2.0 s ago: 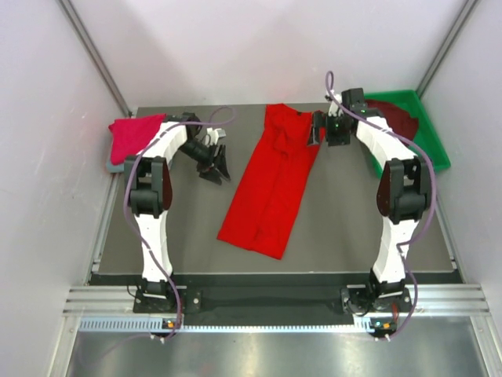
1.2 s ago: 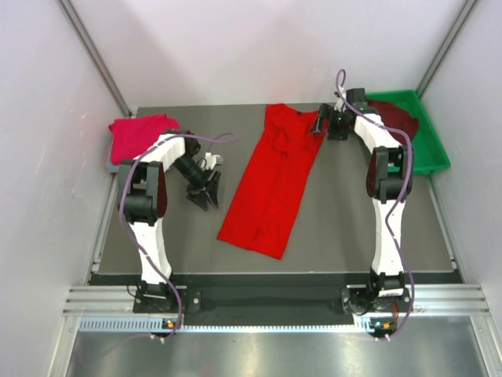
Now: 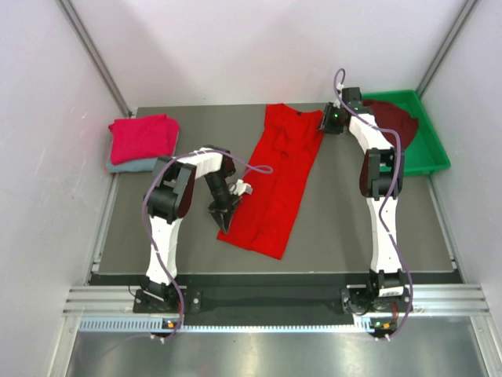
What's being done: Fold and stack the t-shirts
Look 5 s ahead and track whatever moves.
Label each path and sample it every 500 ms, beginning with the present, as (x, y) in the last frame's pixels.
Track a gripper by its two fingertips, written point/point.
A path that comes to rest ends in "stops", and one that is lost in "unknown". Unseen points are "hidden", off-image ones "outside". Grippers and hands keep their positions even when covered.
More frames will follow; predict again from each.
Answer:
robot's left gripper: (227, 233)/(227, 233) (234, 245)/(234, 245) (234, 233)/(238, 235) (218, 233)/(224, 235) (226, 238)/(226, 238) (239, 250)/(239, 250) (240, 255)/(243, 257) (227, 224)/(244, 231) (224, 210)/(243, 203) (230, 235)/(245, 224) (236, 240)/(246, 233)
robot's right gripper: (317, 130)/(323, 132) (318, 128)/(319, 129) (317, 127)/(318, 128) (317, 127)/(318, 127) (317, 127)/(317, 127) (314, 124)/(314, 124) (305, 121)/(313, 123) (325, 145)/(341, 153) (313, 195)/(327, 200) (312, 240)/(326, 247) (304, 245)/(316, 252)

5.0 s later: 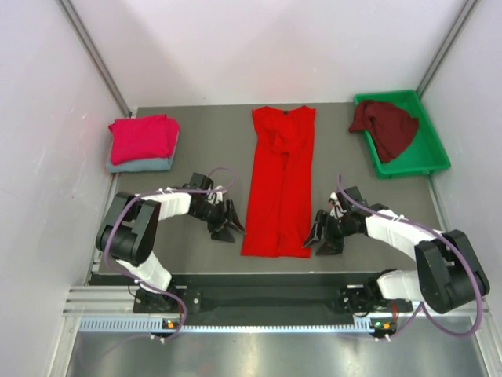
bright red t-shirt: (282, 181) (282, 181) (282, 179) (282, 175) (282, 166) (283, 157) (283, 151) stops
robot's left gripper: (236, 240)/(246, 233) (240, 249)/(247, 244) (246, 249)/(246, 249) (248, 237)/(248, 237) (254, 202)/(254, 202) (258, 172)/(258, 172) (259, 144)/(259, 144) (246, 149)/(258, 145) (251, 136)/(263, 134) (258, 171)/(269, 169) (258, 177)/(269, 174)
robot's right gripper: (304, 245)/(316, 252) (300, 245)/(310, 252) (301, 248)/(307, 252) (308, 244)/(308, 245) (314, 198)/(314, 198) (310, 169)/(311, 169) (305, 148)/(305, 148) (301, 145)/(315, 148) (300, 135)/(312, 137) (286, 152)/(297, 156) (279, 162)/(289, 166)

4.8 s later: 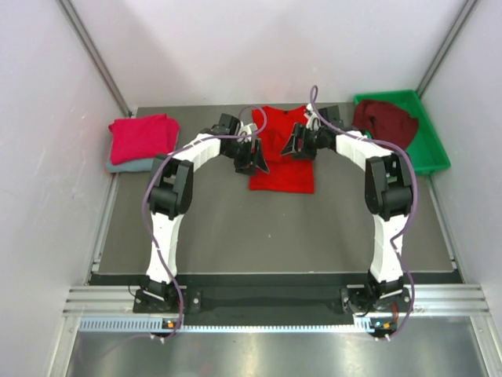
robot's left gripper: (257, 175)/(269, 172) (258, 177)/(269, 174) (258, 177)/(270, 175) (241, 164)/(259, 161) (240, 185)/(257, 178) (245, 188)/(259, 180) (251, 191)/(261, 185) (258, 193)/(260, 192) (256, 193)/(256, 193) (253, 185)/(253, 185) (254, 172)/(254, 172)
robot's right gripper: (281, 155)/(291, 158) (276, 166)/(286, 171) (274, 141)/(284, 145) (303, 146)/(313, 150) (308, 180)/(317, 186) (306, 187)/(315, 194) (304, 189)/(310, 193) (305, 191)/(307, 193) (313, 189)/(313, 189) (316, 183)/(316, 183) (319, 161)/(319, 161)

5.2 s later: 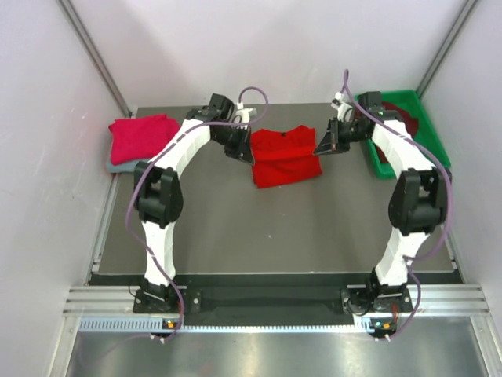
bright red t-shirt: (285, 156) (285, 154) (284, 150) (284, 149) (284, 149) (284, 149) (284, 149) (284, 149) (284, 149) (268, 150) (244, 149)
robot's left gripper: (253, 163)/(253, 163) (256, 151)/(256, 151) (258, 140)/(258, 140) (244, 129)/(259, 130) (238, 137)/(254, 135) (240, 142)/(252, 138) (255, 142)/(264, 138) (259, 141)/(266, 138) (263, 143)/(264, 142) (262, 143)/(262, 143) (224, 137)/(224, 137)
robot's right gripper: (315, 153)/(315, 153) (309, 135)/(309, 135) (307, 136)/(308, 136) (304, 127)/(314, 130) (299, 123)/(308, 125) (292, 133)/(301, 134) (294, 142)/(303, 144) (293, 142)/(303, 144) (293, 142)/(303, 144) (299, 141)/(309, 142) (322, 137)/(333, 140)

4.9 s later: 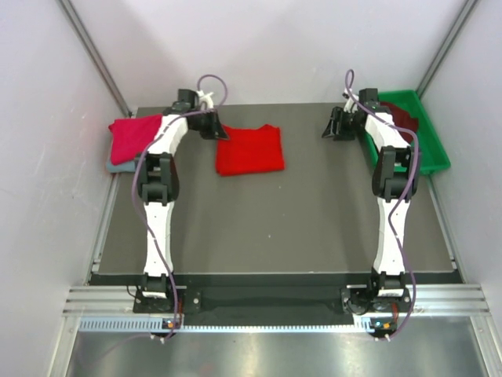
bright red t-shirt: (249, 150) (218, 146) (190, 144) (177, 140) (168, 137) (160, 131) (153, 128) (148, 126) (146, 129) (148, 133) (144, 132)
robot's left gripper: (228, 138)/(228, 138) (200, 128)/(200, 128) (176, 127)/(176, 127) (167, 119)/(167, 119) (158, 119)/(158, 119) (143, 108)/(143, 108) (133, 107)/(133, 107) (125, 107)/(125, 107) (123, 107)/(123, 107) (123, 113)/(123, 113) (124, 119)/(124, 119)
robot's right gripper: (322, 137)/(333, 140) (322, 137)/(332, 140) (321, 137)/(331, 140) (320, 137)/(330, 140) (320, 137)/(330, 140) (320, 137)/(330, 140) (318, 138)/(327, 141) (314, 138)/(323, 141) stops

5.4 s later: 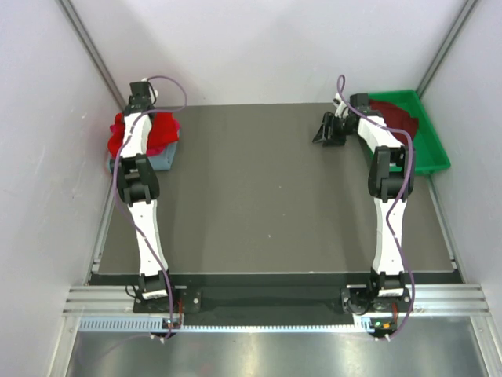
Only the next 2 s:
robot's left gripper: (124, 125)/(124, 125) (120, 119)/(125, 121) (142, 81)/(160, 90) (199, 110)/(219, 117) (242, 115)/(264, 123)
robot's right gripper: (313, 143)/(322, 146) (310, 144)/(320, 146) (309, 144)/(319, 146) (316, 136)/(329, 137) (353, 89)/(382, 91)

